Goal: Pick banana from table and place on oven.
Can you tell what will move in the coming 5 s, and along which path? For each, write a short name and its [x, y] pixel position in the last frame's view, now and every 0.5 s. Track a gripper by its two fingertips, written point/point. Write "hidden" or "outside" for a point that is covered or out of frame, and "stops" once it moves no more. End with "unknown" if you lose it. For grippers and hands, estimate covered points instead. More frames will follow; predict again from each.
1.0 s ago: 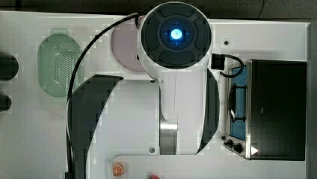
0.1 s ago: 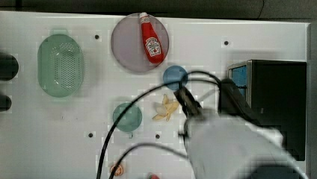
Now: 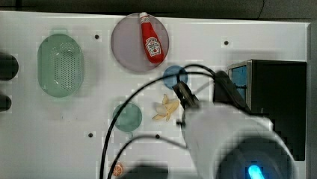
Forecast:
peeled yellow banana: [166, 108] hidden hidden hidden hidden hidden hidden [201, 77] [257, 72] hidden hidden
gripper: [203, 123]/[183, 93] [182, 120]/[167, 100] [173, 113]/[160, 96] [167, 114]/[154, 98] [163, 117]/[155, 108] [162, 112]/[157, 106] [164, 111]/[158, 104] [195, 93]/[186, 81] [266, 93]/[259, 84] [294, 120]/[286, 113] [301, 122]/[282, 108]

